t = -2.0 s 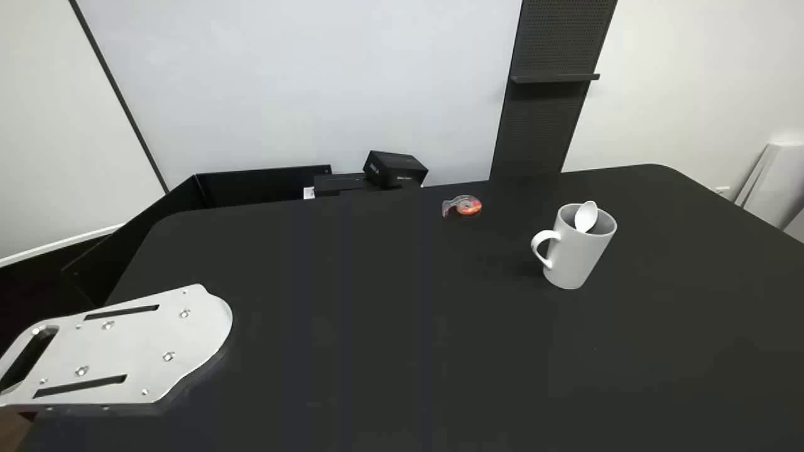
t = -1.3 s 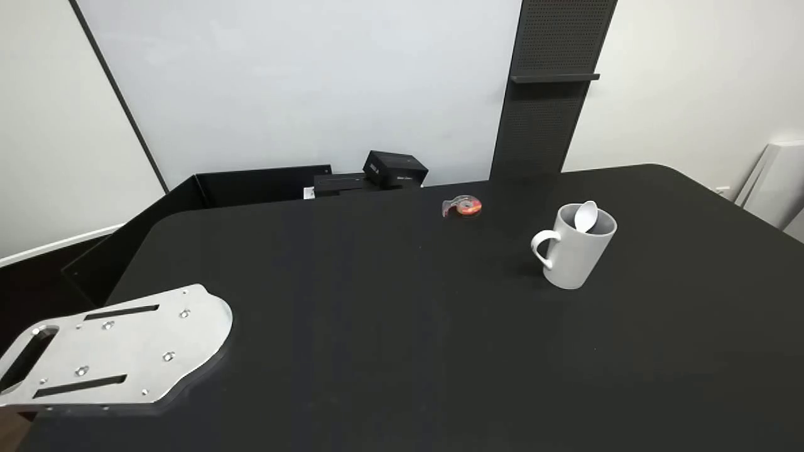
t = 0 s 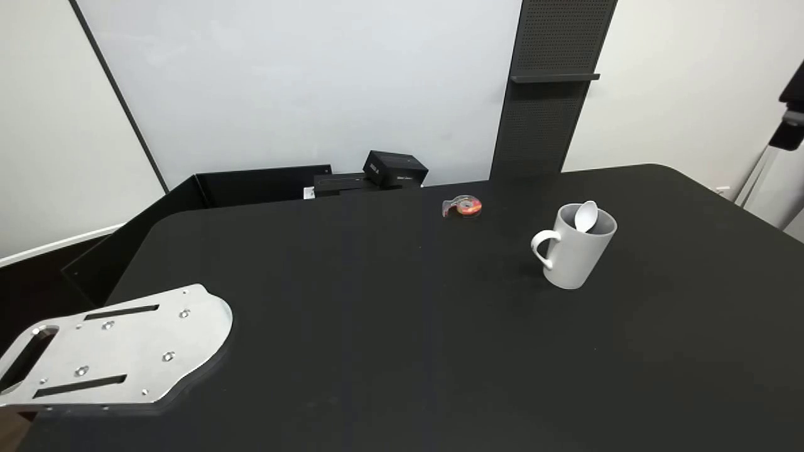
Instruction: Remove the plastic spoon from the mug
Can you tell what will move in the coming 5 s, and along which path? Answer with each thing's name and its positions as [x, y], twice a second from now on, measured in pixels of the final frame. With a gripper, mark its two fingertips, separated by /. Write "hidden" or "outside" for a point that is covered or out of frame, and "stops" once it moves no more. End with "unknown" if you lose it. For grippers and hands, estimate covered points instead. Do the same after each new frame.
gripper: outside/[783, 146] [716, 149]/[689, 157] [657, 154]/[640, 161] [622, 165]/[611, 175] [604, 187]/[596, 200] [603, 192]/[595, 205] [603, 194]/[595, 207] [599, 198]/[590, 213] [599, 195]/[589, 211] [599, 195]/[589, 211] [591, 201]/[586, 209]

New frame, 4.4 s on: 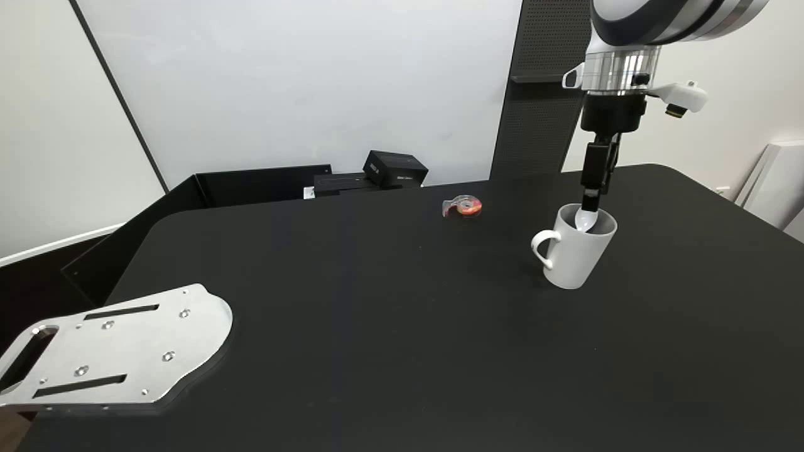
white plastic spoon: [578, 234] [578, 233] [579, 232] [580, 230] [585, 217] [592, 191] [609, 161] [629, 178] [629, 224] [626, 254] [624, 275]
gripper: [599, 195]/[589, 211] [592, 200]/[586, 210] [588, 205]/[587, 206] [590, 203]/[590, 203] [596, 192]/[596, 193] [603, 155]/[602, 155] [623, 124]/[623, 124] [659, 134]/[658, 135] [659, 198]/[658, 199] [675, 248]/[674, 247] [679, 267]/[678, 267]

